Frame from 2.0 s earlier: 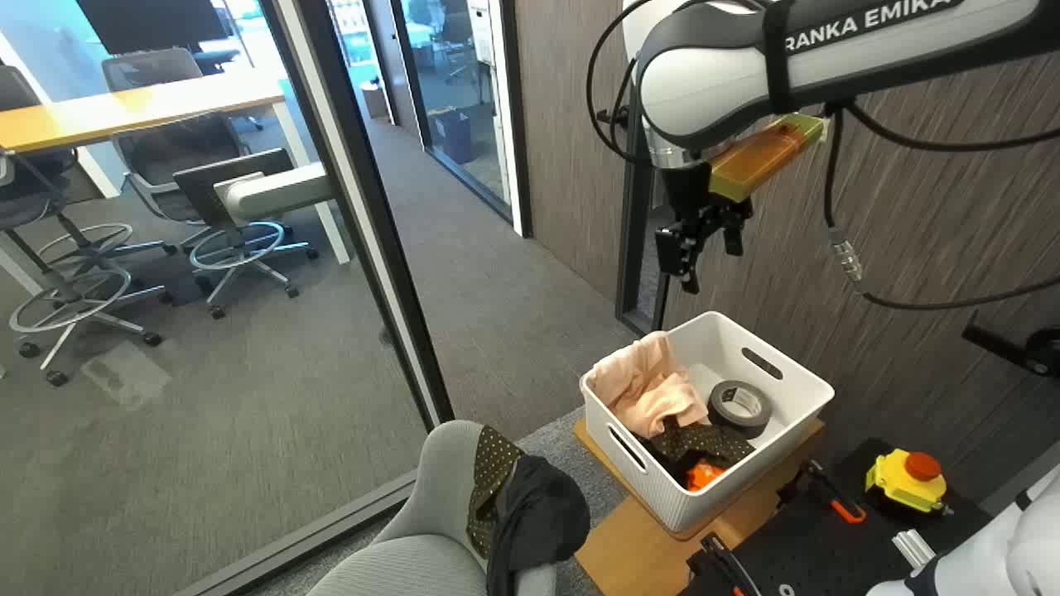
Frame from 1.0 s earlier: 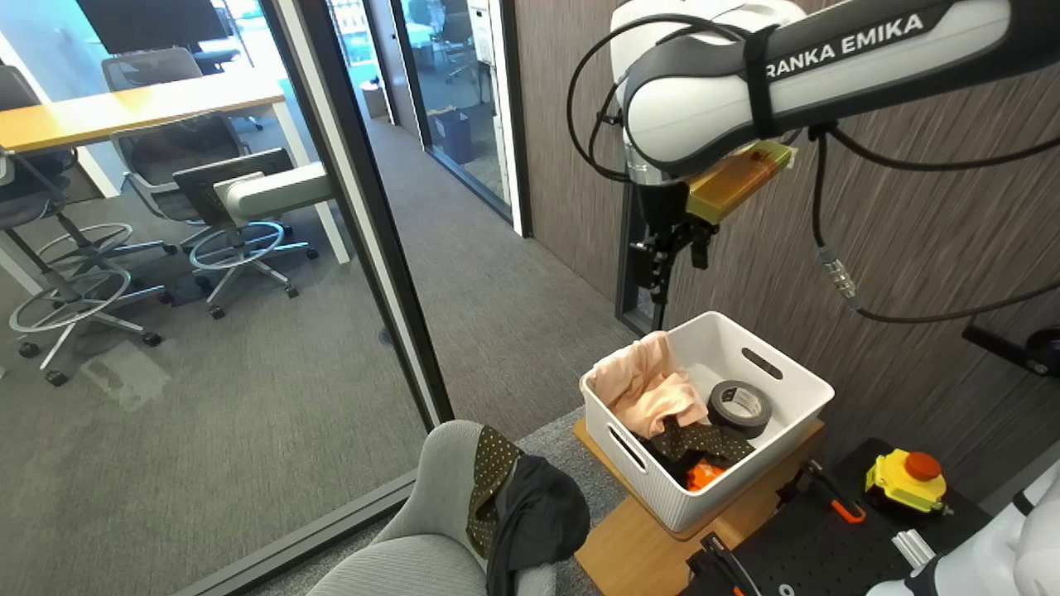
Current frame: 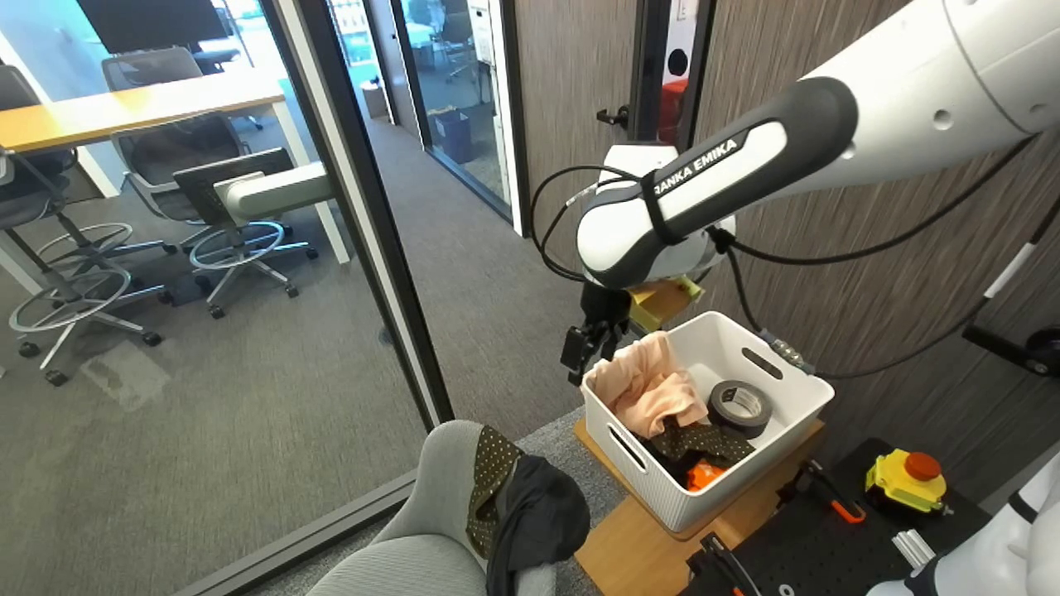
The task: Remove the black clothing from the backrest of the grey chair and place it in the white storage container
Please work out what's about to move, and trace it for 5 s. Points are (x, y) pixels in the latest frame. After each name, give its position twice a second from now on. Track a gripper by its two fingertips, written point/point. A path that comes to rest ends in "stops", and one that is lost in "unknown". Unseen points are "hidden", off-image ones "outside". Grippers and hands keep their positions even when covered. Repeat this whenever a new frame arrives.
gripper: (605, 359)/(576, 383) (596, 381)/(573, 401) (573, 392)/(554, 412) (571, 431)/(555, 449) (575, 460)/(560, 477) (570, 479)/(555, 496) (565, 484)/(553, 501) (564, 488)/(554, 503) (560, 498)/(557, 502) (559, 499)/(557, 502) (561, 479)/(560, 481)

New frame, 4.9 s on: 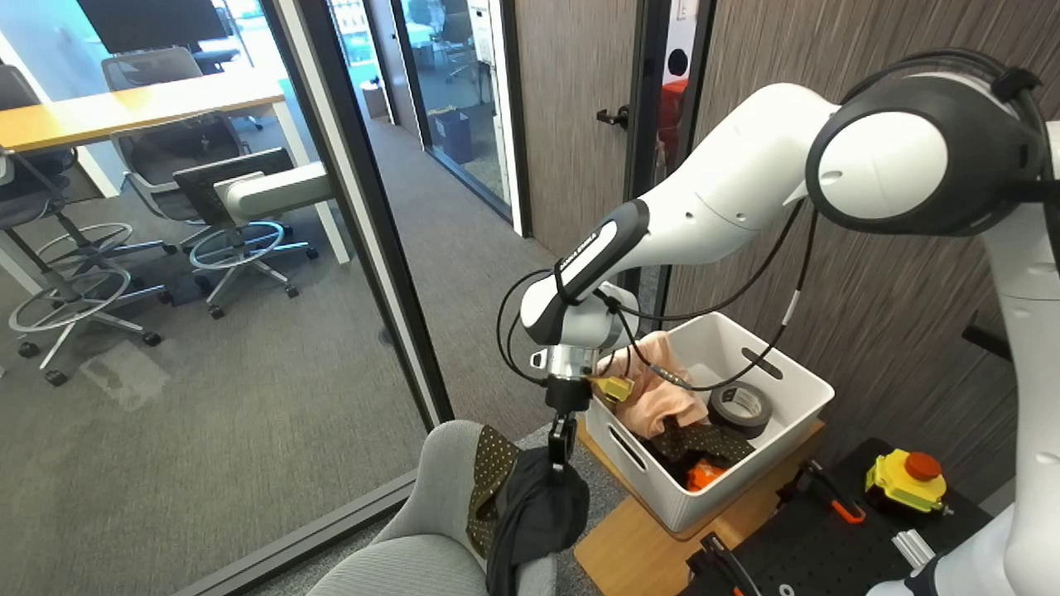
black clothing: (537, 513) (541, 470) (571, 429) (609, 388) (662, 372) (725, 368) (735, 383) (731, 387) (724, 390) (717, 409) (711, 425)
gripper: (560, 484)/(559, 486) (569, 432)/(569, 434) (574, 351)/(574, 352) (633, 321)/(632, 323) (724, 311)/(722, 314) (790, 306)/(788, 309) (798, 333)/(795, 336) (793, 340)/(789, 343) (788, 337)/(782, 342) (795, 324)/(769, 344) (783, 307)/(747, 333)

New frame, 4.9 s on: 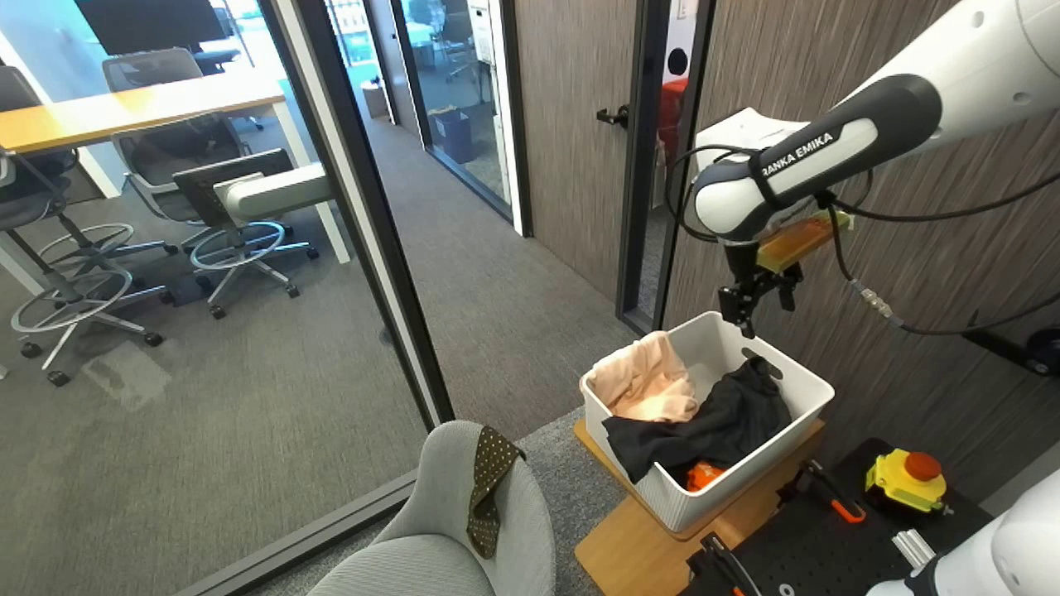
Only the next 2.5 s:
gripper: (787, 309)/(751, 335) (778, 290)/(740, 321) (794, 288)/(755, 325) (811, 310)/(773, 352) stops

